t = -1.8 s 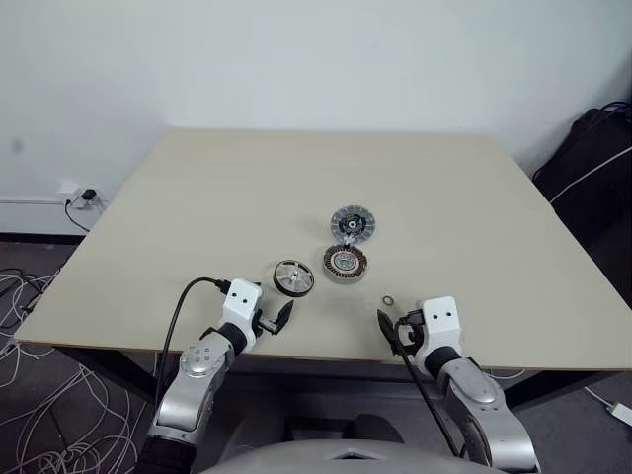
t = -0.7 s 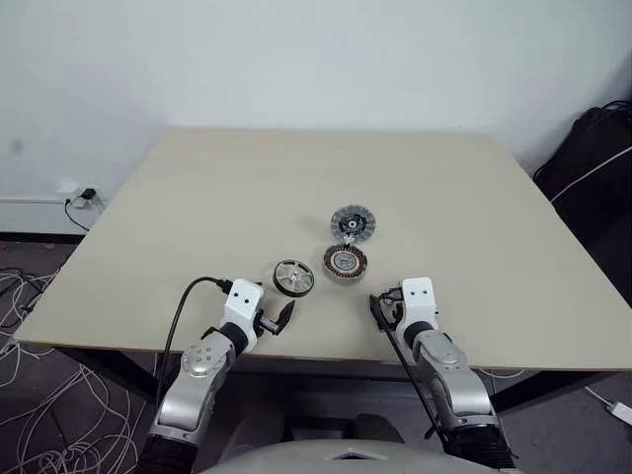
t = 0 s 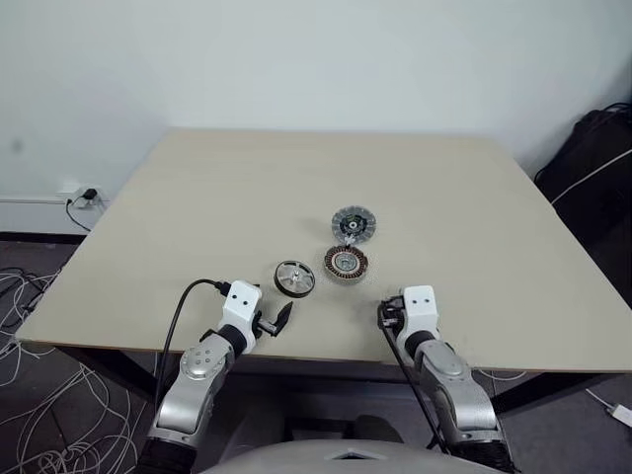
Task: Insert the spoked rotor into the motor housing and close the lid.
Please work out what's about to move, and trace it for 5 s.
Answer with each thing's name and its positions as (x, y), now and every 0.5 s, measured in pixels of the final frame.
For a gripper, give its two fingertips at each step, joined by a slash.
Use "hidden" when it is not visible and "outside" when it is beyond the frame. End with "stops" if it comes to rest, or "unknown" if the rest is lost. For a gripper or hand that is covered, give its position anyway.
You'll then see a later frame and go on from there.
motor housing with copper coils: (347, 265) (342, 264) (340, 263) (338, 263) stops
round gray lid with circuit board: (354, 225) (350, 224) (348, 223) (346, 223) (343, 223) stops
right gripper: (382, 304)/(391, 302) (348, 257)/(354, 254) (334, 258)/(341, 255) stops

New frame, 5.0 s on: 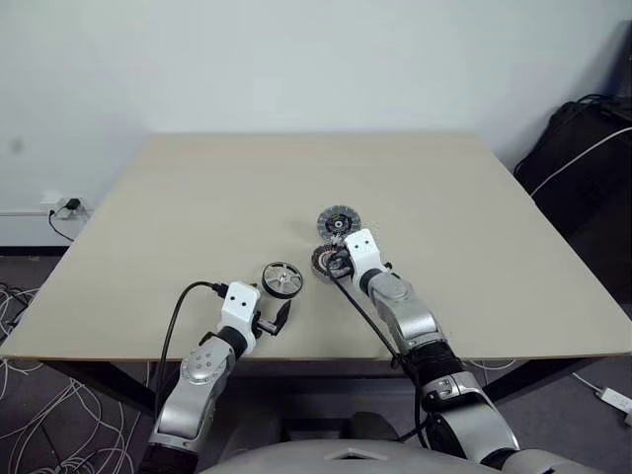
spoked rotor: (282, 280) (282, 280) (282, 280) (284, 280) (284, 279) (287, 279) (287, 278) (277, 260) (265, 236) (324, 227) (360, 231)
left gripper: (256, 284)/(291, 300) (255, 285)/(290, 301) (254, 286)/(290, 301) (237, 281)/(273, 288) (247, 277)/(279, 274) (253, 277)/(279, 267) (278, 276)/(288, 270) (269, 261)/(275, 256) (251, 242)/(256, 237) (309, 232)/(312, 226) (344, 235)/(348, 229)
right gripper: (331, 261)/(338, 258) (329, 263)/(339, 258) (326, 266)/(340, 259) (337, 263)/(351, 258) (352, 267)/(362, 263) (357, 268)/(367, 264) (357, 268)/(367, 264) (361, 268)/(370, 264) (364, 268)/(374, 264) (378, 276)/(387, 272) (388, 282)/(396, 278)

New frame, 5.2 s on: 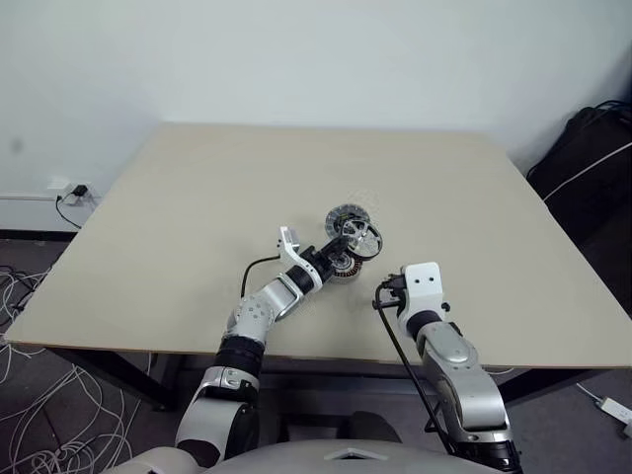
spoked rotor: (359, 239) (352, 252) (346, 257) (342, 259) (337, 259) (336, 258) (335, 258) (334, 259) (337, 259) stops
left gripper: (344, 243)/(348, 237) (338, 255)/(341, 249) (333, 258)/(336, 252) (335, 250)/(341, 242) (306, 238)/(312, 231) (279, 265)/(288, 267) (290, 283)/(296, 282) (282, 286)/(288, 285) (289, 286)/(294, 285) (289, 287)/(294, 286) (293, 283)/(298, 283)
right gripper: (390, 283)/(399, 279) (392, 283)/(401, 279) (393, 281)/(402, 277) (393, 281)/(402, 277) (389, 280)/(398, 276) (357, 269)/(365, 265) (331, 254)/(339, 250) (337, 258)/(343, 253) (331, 274)/(337, 266) (329, 269)/(336, 262) (340, 271)/(347, 263)

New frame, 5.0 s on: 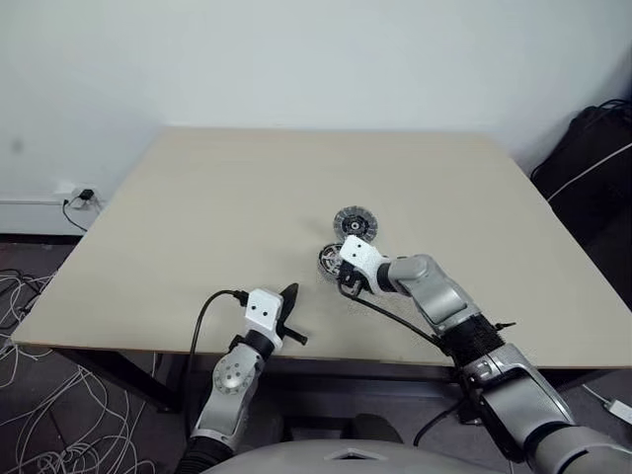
spoked rotor: (340, 261) (342, 262) (342, 261) (339, 260) (345, 261) (344, 288) (347, 285) (352, 279) (339, 288) hidden (347, 285)
motor housing with copper coils: (340, 264) (342, 265) (342, 264) (339, 263) (345, 264) (344, 291) (347, 288) (352, 282) (339, 291) (341, 289) (345, 289)
round gray lid with circuit board: (355, 225) (355, 226) (355, 225) (352, 224) (363, 228) (371, 258) (384, 263) (391, 265) (376, 262) stops
right gripper: (340, 271)/(347, 263) (340, 299)/(347, 289) (338, 284)/(348, 268) (330, 276)/(344, 253) (334, 276)/(349, 252) (333, 305)/(349, 279) (329, 295)/(346, 269) (331, 285)/(353, 264) (318, 276)/(345, 260) (321, 290)/(337, 272) (332, 304)/(344, 282)

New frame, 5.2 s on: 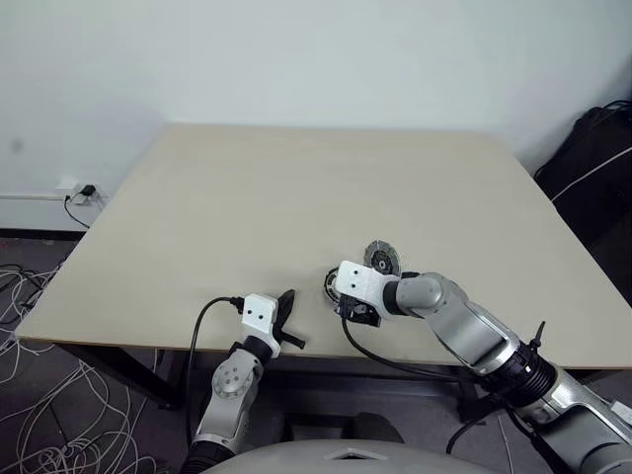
spoked rotor: (347, 285) (347, 285) (349, 285) (347, 288) (341, 295) hidden (339, 297) (338, 296) (338, 296) hidden hidden
motor housing with copper coils: (347, 288) (347, 288) (349, 288) (347, 291) (341, 298) hidden (339, 300) stops
round gray lid with circuit board: (381, 263) (381, 263) (386, 268) (390, 279) (383, 288) (378, 289) (377, 289) (370, 287) (355, 292) (340, 297) (338, 297)
right gripper: (337, 309)/(347, 286) (342, 308)/(351, 281) (343, 305)/(355, 276) (337, 305)/(352, 277) (317, 304)/(331, 281) (322, 263)/(333, 244) (360, 236)/(368, 216) (376, 299)/(385, 284) (362, 296)/(368, 287) (345, 300)/(353, 292) (339, 295)/(358, 280)

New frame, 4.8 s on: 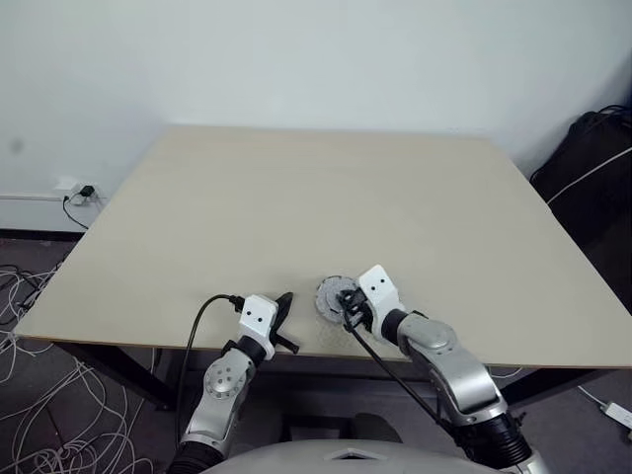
left gripper: (287, 293)/(292, 292) (288, 293)/(293, 292) (287, 292)/(292, 291) (285, 292)/(290, 291) (285, 292)/(290, 291) (285, 295)/(290, 294) (285, 298)/(290, 297) (290, 292)/(295, 291) (302, 272)/(307, 273) (319, 273)/(324, 275) (324, 281)/(330, 284)
right gripper: (337, 297)/(347, 290) (335, 299)/(360, 277) (328, 307)/(352, 280) (330, 302)/(354, 279) (334, 295)/(360, 276) (333, 297)/(359, 277) (333, 300)/(357, 278) stops

